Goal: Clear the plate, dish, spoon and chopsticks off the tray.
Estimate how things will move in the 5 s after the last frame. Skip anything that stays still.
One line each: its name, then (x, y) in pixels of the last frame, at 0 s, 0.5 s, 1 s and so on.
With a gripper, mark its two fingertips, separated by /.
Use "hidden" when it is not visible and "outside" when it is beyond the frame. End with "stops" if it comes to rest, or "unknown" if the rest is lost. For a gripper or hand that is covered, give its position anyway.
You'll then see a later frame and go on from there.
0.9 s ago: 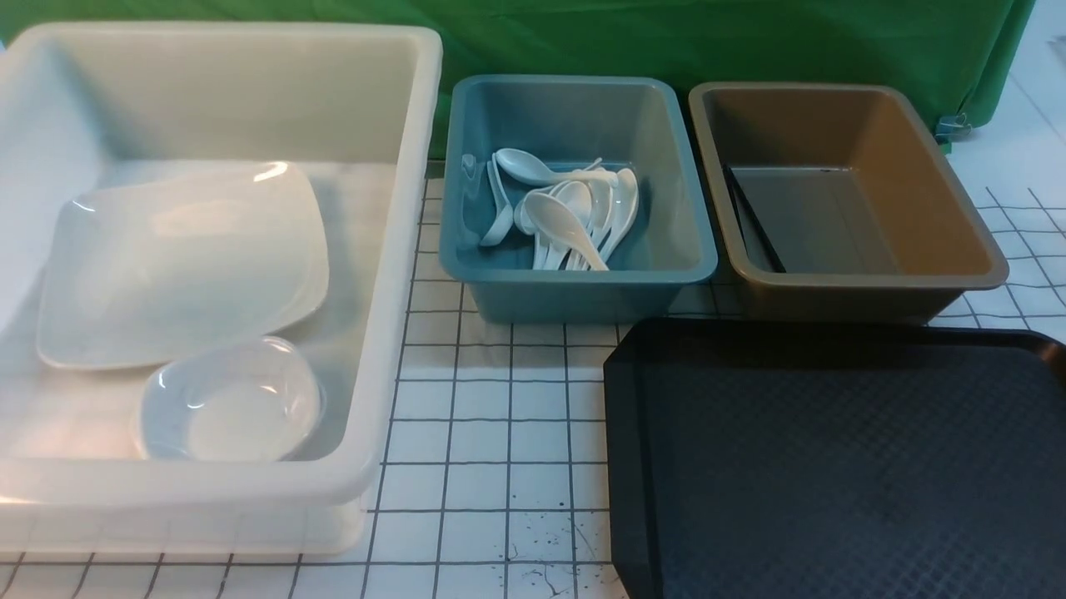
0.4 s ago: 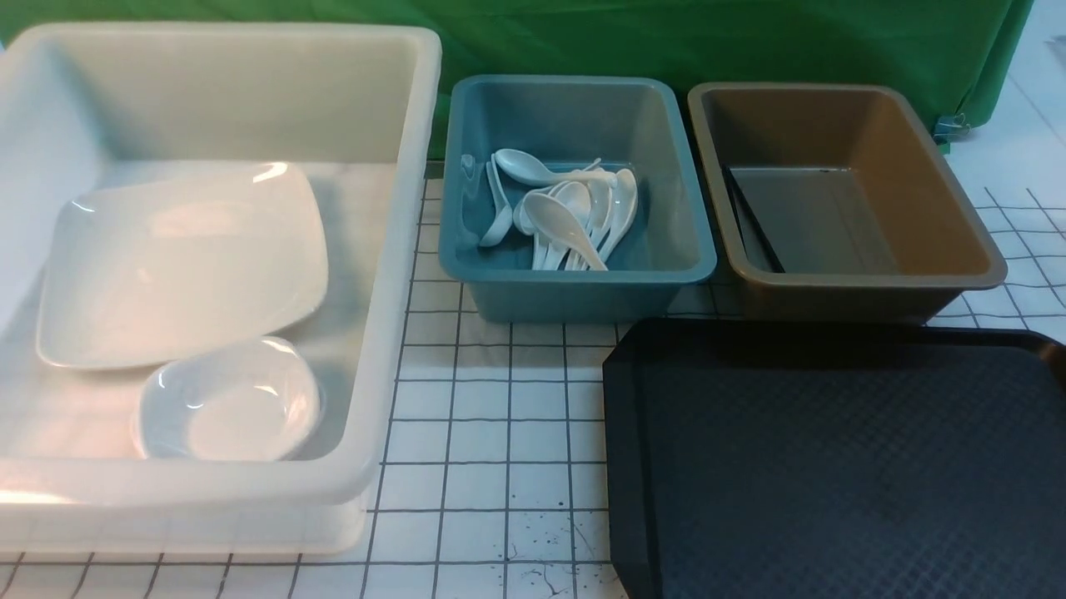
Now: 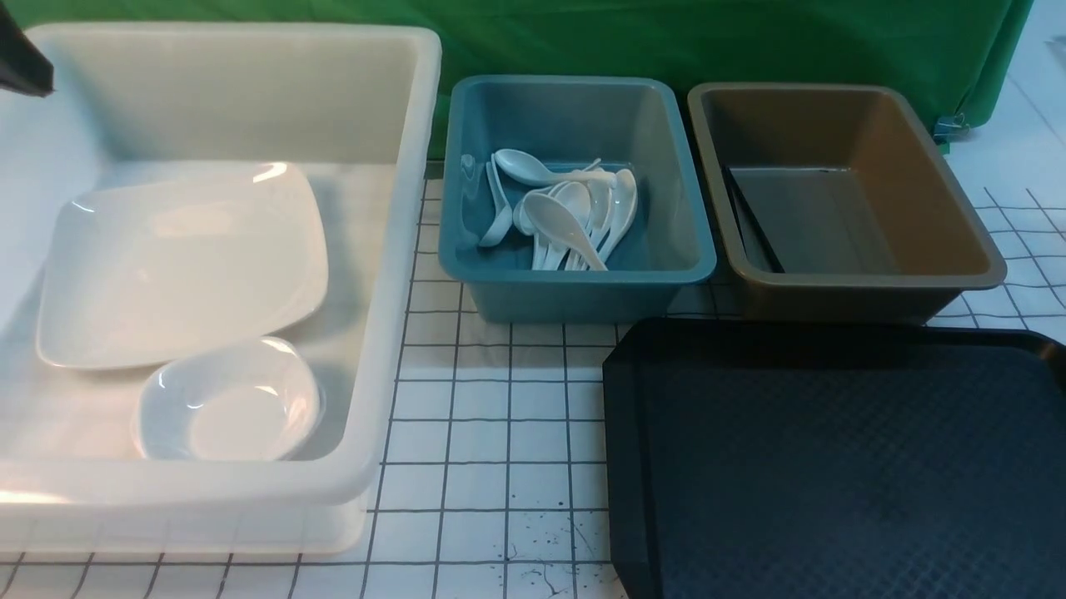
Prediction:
robot's left gripper: (45, 70)/(46, 70) (58, 64)/(59, 64) (59, 64)/(59, 64) (58, 64)/(59, 64) (53, 65)/(54, 65) (33, 113)/(34, 113) (72, 125)/(74, 124) (124, 126)/(126, 126) (117, 362)/(119, 363) (46, 441)/(48, 441) outside

